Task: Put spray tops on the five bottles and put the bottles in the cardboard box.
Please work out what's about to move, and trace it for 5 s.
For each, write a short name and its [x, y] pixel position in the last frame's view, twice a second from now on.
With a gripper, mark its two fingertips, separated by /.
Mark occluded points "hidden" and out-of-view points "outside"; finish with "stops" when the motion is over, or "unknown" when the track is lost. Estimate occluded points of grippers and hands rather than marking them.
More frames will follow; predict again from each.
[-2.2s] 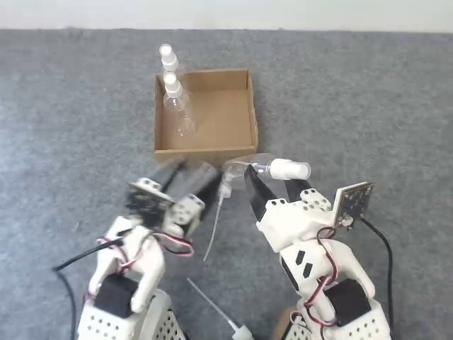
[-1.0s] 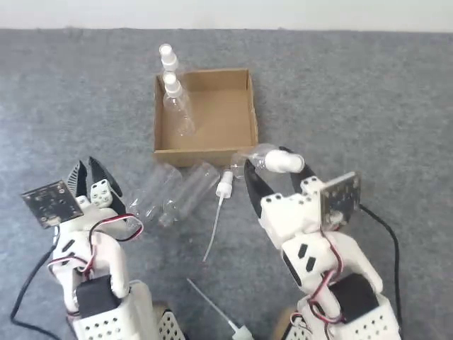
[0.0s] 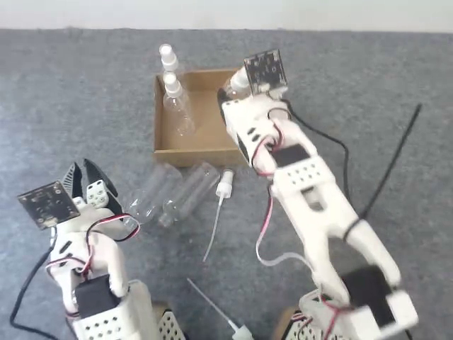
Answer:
clear bottle with white spray top: [236, 92] [235, 88] [235, 83] [235, 80] [238, 80] stops
left gripper: [74, 162]/[84, 158] [74, 162]/[84, 158] [74, 162]/[84, 158] [74, 162]/[84, 158] [74, 162]/[84, 158] [74, 162]/[84, 158] [74, 162]/[84, 158] [74, 162]/[84, 158] [65, 163]/[75, 158] [56, 165]/[65, 160] [54, 165]/[64, 160]
right gripper: [221, 89]/[249, 86] [221, 83]/[249, 82] [221, 77]/[248, 77] [222, 73]/[248, 73] [225, 76]/[251, 76] [226, 82]/[254, 80] [228, 89]/[258, 88] [231, 103]/[262, 100] [217, 136]/[246, 127] [185, 186]/[210, 167] [174, 201]/[199, 179]

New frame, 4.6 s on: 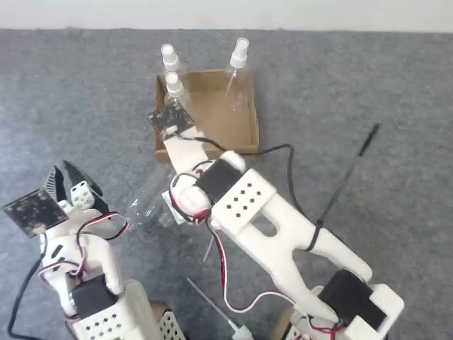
clear plastic bottle: [190, 193] [190, 193] [186, 193] [193, 199] [193, 199] [196, 200] [202, 205] [214, 218] stops
clear plastic bottle: [154, 195] [154, 195] [149, 193] [158, 200] [161, 200] stops
white spray top with tube: [220, 206] [220, 206] [220, 206] [225, 210] [226, 210] [229, 211] [243, 213] [259, 213] [266, 212] stops
right gripper: [178, 196]/[202, 176] [173, 202]/[198, 179] [176, 198]/[201, 177] [185, 210]/[209, 188] [181, 205]/[209, 183] [181, 204]/[209, 183] [189, 208]/[215, 187] [201, 218]/[225, 195] [215, 227]/[234, 199] [222, 233]/[230, 193] [222, 237]/[221, 182]

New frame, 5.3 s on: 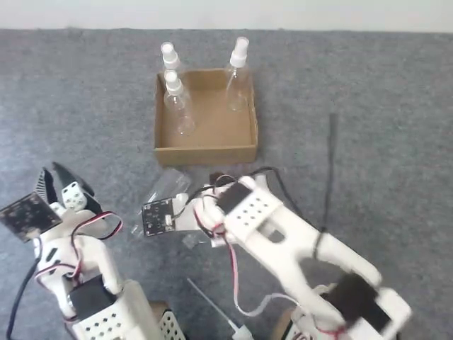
clear plastic bottle: [215, 219] [214, 215] [215, 214] [217, 211] [218, 209] hidden hidden hidden hidden hidden hidden
right gripper: [219, 239]/[215, 176] [216, 239]/[209, 190] [216, 240]/[210, 190] [217, 240]/[215, 190] [217, 236]/[226, 191] [212, 229]/[237, 194] [218, 234]/[242, 197] [226, 241]/[244, 198] [222, 233]/[241, 195] [222, 227]/[239, 193] [224, 230]/[238, 193]

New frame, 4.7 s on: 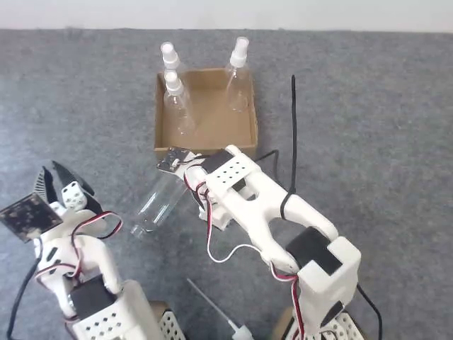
clear plastic bottle: hidden hidden [239, 208] [238, 206] [237, 204] [237, 203] hidden [245, 205] [273, 200] [302, 186] [324, 174]
left gripper: [42, 166]/[52, 160] [42, 166]/[52, 160] [42, 166]/[52, 160] [42, 166]/[52, 160] [42, 166]/[52, 160] [42, 166]/[52, 160] [42, 166]/[52, 160] [42, 166]/[52, 160] [42, 166]/[52, 160] [85, 161]/[95, 159] [133, 172]/[145, 172]
right gripper: [220, 226]/[238, 193] [226, 233]/[239, 193] [234, 241]/[244, 198] [231, 242]/[242, 197] [228, 243]/[239, 196] [228, 245]/[239, 198] [227, 242]/[241, 205] [231, 237]/[254, 212] [248, 208]/[284, 196] [283, 168]/[319, 171] [310, 154]/[340, 167]

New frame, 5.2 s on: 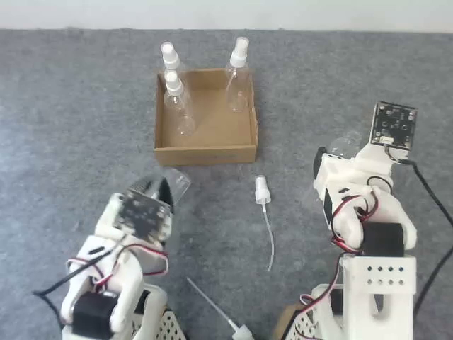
clear plastic bottle: [333, 169] [333, 169] [331, 169] [350, 166] stops
clear plastic bottle: [161, 200] [161, 200] [161, 200] [161, 200] [161, 200] [161, 200] [161, 200] hidden [159, 199] [152, 196] [163, 205]
white spray top with tube: [228, 319] [228, 319] [228, 319] [228, 319] [228, 319] [237, 308] [241, 280] [217, 250] [170, 216] [149, 224] [157, 240]
left gripper: [153, 176]/[165, 177] [167, 191]/[171, 198] [173, 219]/[176, 228] [174, 249]/[171, 273] [190, 271]/[182, 296] [199, 279]/[195, 289] [191, 267]/[188, 276] [163, 248]/[163, 257] [117, 235]/[121, 244] [97, 242]/[106, 254] [94, 235]/[116, 263]
right gripper: [321, 148]/[349, 166] [321, 148]/[349, 166] [320, 147]/[348, 165] [341, 144]/[366, 164] stops

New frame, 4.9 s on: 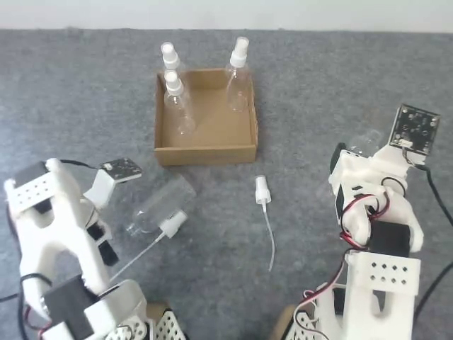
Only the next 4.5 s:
clear plastic bottle: [350, 166] [350, 166] [350, 166] [350, 166] [349, 166] [347, 166] [344, 166] stops
left gripper: [91, 236]/[113, 264] [109, 231]/[131, 259] [134, 224]/[156, 251] [158, 213]/[179, 236] [165, 208]/[187, 230] [177, 208]/[199, 230] [190, 208]/[210, 230] [196, 209]/[216, 231] [195, 212]/[212, 232] [194, 214]/[210, 232]
right gripper: [341, 143]/[366, 164] [341, 143]/[366, 164] [340, 143]/[365, 163] [340, 142]/[365, 163] [340, 142]/[365, 163] [337, 143]/[362, 164] [334, 143]/[360, 164] stops

